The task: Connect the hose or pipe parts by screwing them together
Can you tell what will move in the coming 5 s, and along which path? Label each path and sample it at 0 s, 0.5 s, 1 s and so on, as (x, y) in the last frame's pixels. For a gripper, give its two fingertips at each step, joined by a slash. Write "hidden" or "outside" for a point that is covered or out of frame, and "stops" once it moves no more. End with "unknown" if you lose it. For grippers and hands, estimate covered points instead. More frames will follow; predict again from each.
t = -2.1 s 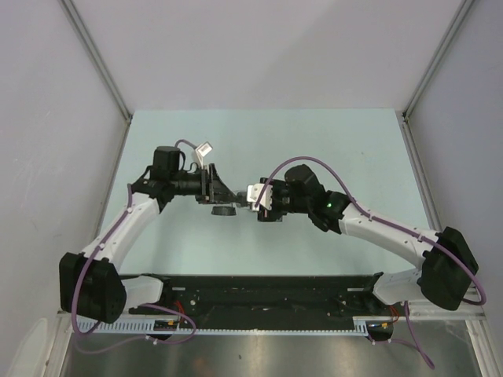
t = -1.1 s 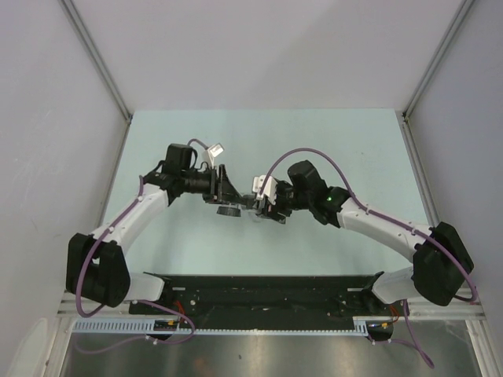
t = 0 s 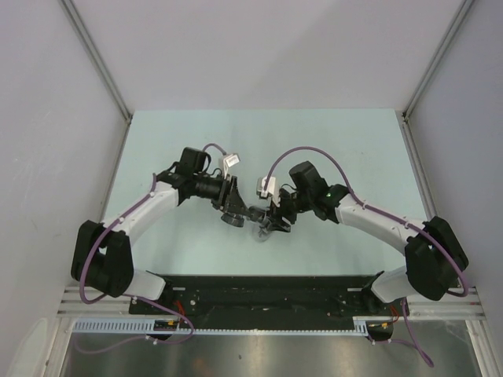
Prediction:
clear pipe assembly with gray collars: (250, 219) (252, 222) (254, 224) (257, 221) (259, 216) (260, 214) (262, 210) (264, 207) (266, 205) (269, 201) (262, 204)
robot's left gripper: (245, 210)/(251, 213) (250, 213)/(253, 219) (253, 212)/(254, 221) (256, 208)/(256, 220) (256, 203)/(255, 217) (256, 201)/(255, 216) (257, 199)/(256, 215) (257, 198)/(257, 214) (255, 198)/(257, 213) (252, 192)/(256, 206) (253, 191)/(258, 205)
robot's right gripper: (266, 228)/(267, 210) (269, 233)/(270, 217) (270, 232)/(271, 218) (270, 229)/(269, 215) (271, 220)/(268, 208) (273, 214)/(267, 204) (274, 208)/(267, 201) (275, 204)/(269, 199) (274, 198)/(270, 195) (272, 188)/(269, 186) (275, 180)/(272, 178)

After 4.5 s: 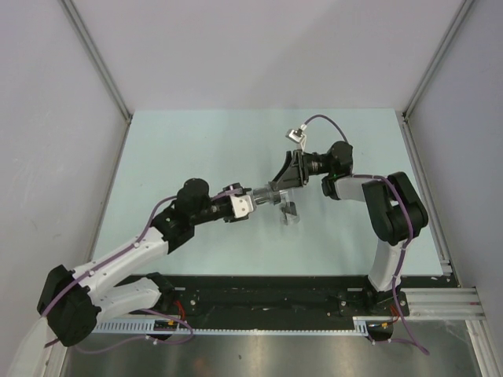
clear pipe assembly with gray collars: (269, 201) (262, 204) (256, 204) (250, 197) (250, 195) (251, 198) (251, 199) (251, 201) (253, 201) (255, 200) (256, 199)
robot's left gripper: (252, 192)/(256, 206) (253, 192)/(258, 206) (250, 200)/(255, 212) (235, 188)/(244, 195) (240, 191)/(247, 195) (242, 196)/(249, 199) (245, 198)/(251, 200) (245, 199)/(251, 202) (248, 196)/(254, 207) (248, 186)/(252, 202) (250, 186)/(254, 202)
robot's right gripper: (272, 188)/(269, 186) (275, 179)/(272, 177) (281, 167)/(279, 163) (272, 149)/(286, 122) (274, 192)/(281, 162) (273, 202)/(275, 174) (269, 206)/(269, 180) (267, 204)/(266, 186) (268, 210)/(267, 192) (265, 202)/(263, 187) (268, 201)/(265, 187)

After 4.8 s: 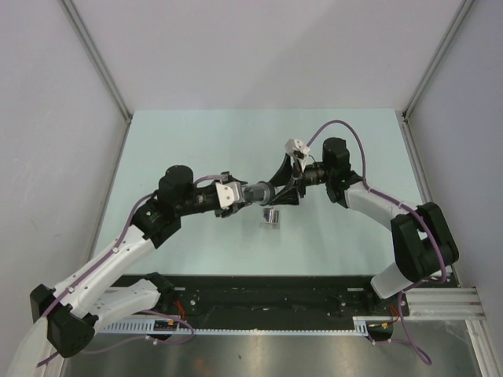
clear pipe assembly with gray collars: (256, 199) (254, 199) (251, 198) (249, 199) (249, 200) (249, 200) (249, 199) (249, 198) (250, 196) (249, 192) (247, 187)
robot's left gripper: (250, 186)/(253, 202) (251, 188)/(256, 202) (239, 187)/(247, 195) (242, 188)/(249, 190) (242, 189)/(248, 188) (243, 190)/(249, 189) (242, 188)/(248, 191) (249, 185)/(254, 199) (244, 170)/(255, 191) (216, 161)/(226, 160) (216, 178)/(222, 161)
robot's right gripper: (267, 201)/(264, 187) (269, 205)/(268, 184) (272, 206)/(275, 176) (262, 203)/(267, 171) (262, 207)/(265, 175) (261, 206)/(262, 184) (259, 208)/(259, 186) (261, 214)/(258, 194) (262, 208)/(260, 189) (257, 200)/(261, 180) (257, 193)/(263, 171)

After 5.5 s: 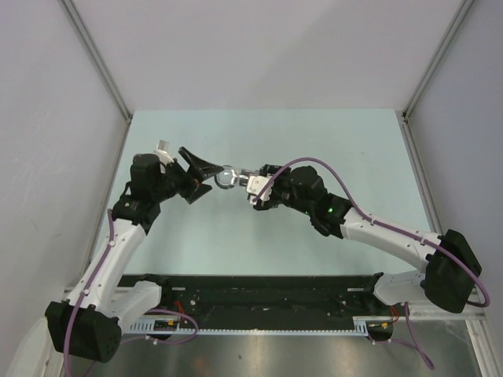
clear pipe assembly with gray collars: (245, 181) (242, 183) (238, 185) (234, 186) (238, 185) (244, 183) (248, 182) (247, 182) (246, 183) (248, 181) (249, 175)
robot's left gripper: (211, 185)/(222, 168) (218, 194)/(222, 170) (223, 197)/(226, 173) (224, 189)/(225, 176) (228, 179)/(230, 169) (235, 171)/(238, 171) (229, 166)/(237, 170) (210, 157)/(223, 152) (211, 174)/(222, 171) (220, 172)/(220, 172) (220, 162)/(220, 162)
robot's right gripper: (256, 190)/(262, 168) (255, 190)/(260, 169) (248, 193)/(251, 173) (245, 197)/(249, 177) (246, 198)/(252, 179) (252, 200)/(252, 185) (260, 192)/(262, 177) (256, 193)/(261, 173) (254, 192)/(258, 172) (257, 193)/(261, 174) (257, 190)/(261, 176)

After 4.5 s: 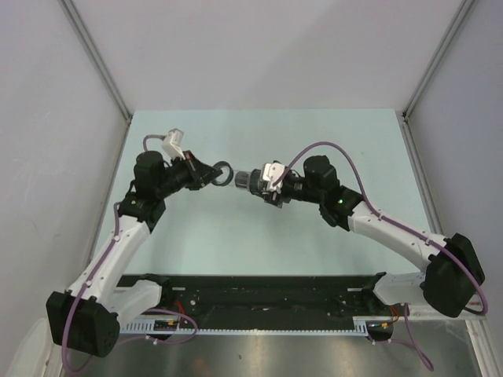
clear pipe assembly with gray collars: (248, 181) (249, 175) (249, 174) (249, 182) (249, 184) (249, 184) (251, 178) (258, 175) (261, 181) (256, 185) (250, 189)
robot's left gripper: (220, 171)/(220, 171) (220, 161)/(220, 161) (216, 160)/(216, 160) (219, 166)/(220, 166) (219, 168)/(220, 168) (220, 169)/(220, 169) (215, 167)/(215, 167) (213, 165)/(224, 170) (216, 163)/(228, 163) (230, 183)/(236, 179) (232, 190)/(234, 186)
robot's right gripper: (257, 193)/(262, 174) (256, 190)/(261, 177) (254, 188)/(257, 179) (264, 196)/(270, 167) (255, 198)/(260, 168) (250, 192)/(254, 171) (248, 182)/(252, 166) (258, 168)/(262, 157) (263, 195)/(264, 170) (257, 205)/(254, 184) (256, 202)/(254, 181)

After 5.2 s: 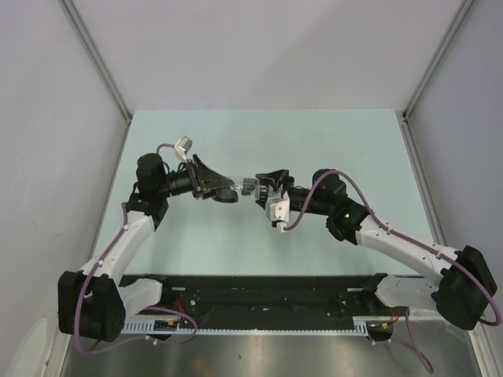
clear pipe assembly with gray collars: (248, 191) (250, 187) (251, 185) (252, 183) (251, 182) (251, 180) (254, 176) (254, 182) stops
robot's left gripper: (231, 187)/(234, 182) (232, 183)/(234, 181) (234, 180)/(237, 177) (234, 178)/(236, 174) (233, 177)/(235, 173) (230, 174)/(233, 172) (234, 167)/(239, 172) (234, 175)/(238, 176) (234, 178)/(237, 177) (234, 178)/(237, 177) (231, 174)/(234, 173)
robot's right gripper: (255, 199)/(255, 177) (256, 196)/(259, 174) (262, 196)/(266, 166) (267, 195)/(271, 164) (263, 187)/(265, 170) (258, 189)/(262, 169) (261, 187)/(263, 172) (271, 187)/(278, 154) (267, 195)/(270, 161) (267, 204)/(269, 172) (260, 192)/(261, 173)

